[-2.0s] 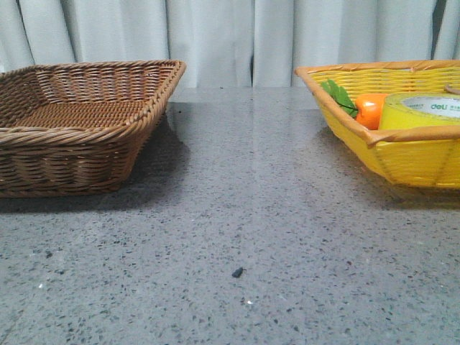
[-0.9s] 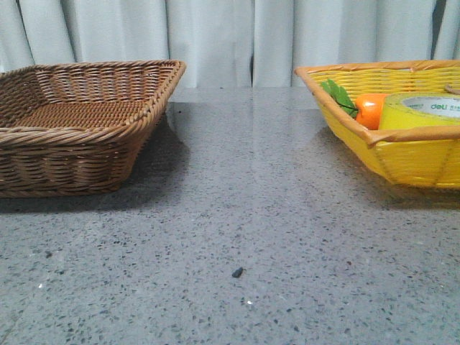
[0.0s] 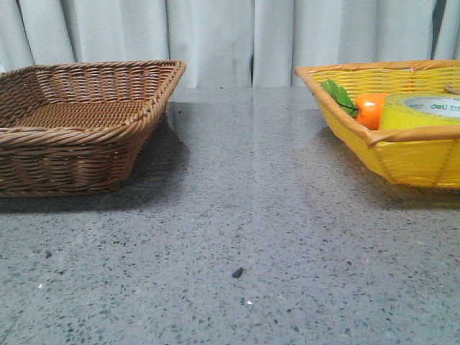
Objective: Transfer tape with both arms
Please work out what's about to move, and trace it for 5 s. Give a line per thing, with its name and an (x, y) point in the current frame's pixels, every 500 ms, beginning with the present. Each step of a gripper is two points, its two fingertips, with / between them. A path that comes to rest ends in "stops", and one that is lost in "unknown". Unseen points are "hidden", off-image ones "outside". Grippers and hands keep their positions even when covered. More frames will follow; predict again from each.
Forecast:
robot's right gripper: outside outside outside outside outside outside outside (435, 101)/outside (405, 150)/(442, 146) (410, 162)/(432, 160) (413, 158)/(424, 157)

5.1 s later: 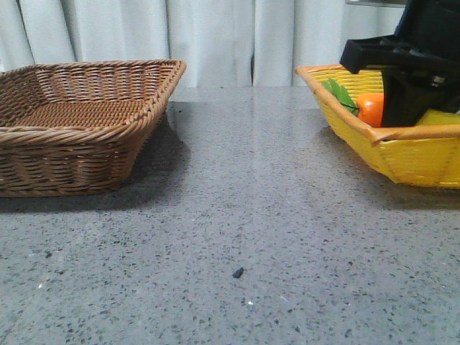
yellow tape roll: (446, 127) (378, 63) (312, 50) (255, 133) (249, 144) (237, 167) (236, 170) (236, 170) (236, 170) (236, 170) (232, 166)
robot's left gripper: outside outside outside outside outside outside outside (203, 51)/(247, 51) (273, 161)/(318, 177) (281, 194)/(312, 208) (289, 190)/(308, 198)
robot's right gripper: (414, 157)/(425, 155) (384, 58)/(395, 58) (244, 87)/(256, 86) (221, 165)/(233, 161) (218, 168)/(236, 162) (213, 155)/(240, 147) (254, 11)/(264, 12) outside stops

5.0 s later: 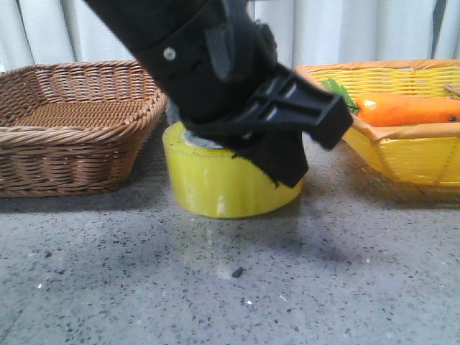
yellow tape roll: (232, 166) (185, 84) (84, 0) (64, 88) (68, 121) stops
robot's left gripper: (291, 186)/(310, 194) (310, 103)/(326, 107) (148, 9)/(160, 10) (123, 107)/(134, 110) (124, 131)/(146, 137) outside outside outside stops

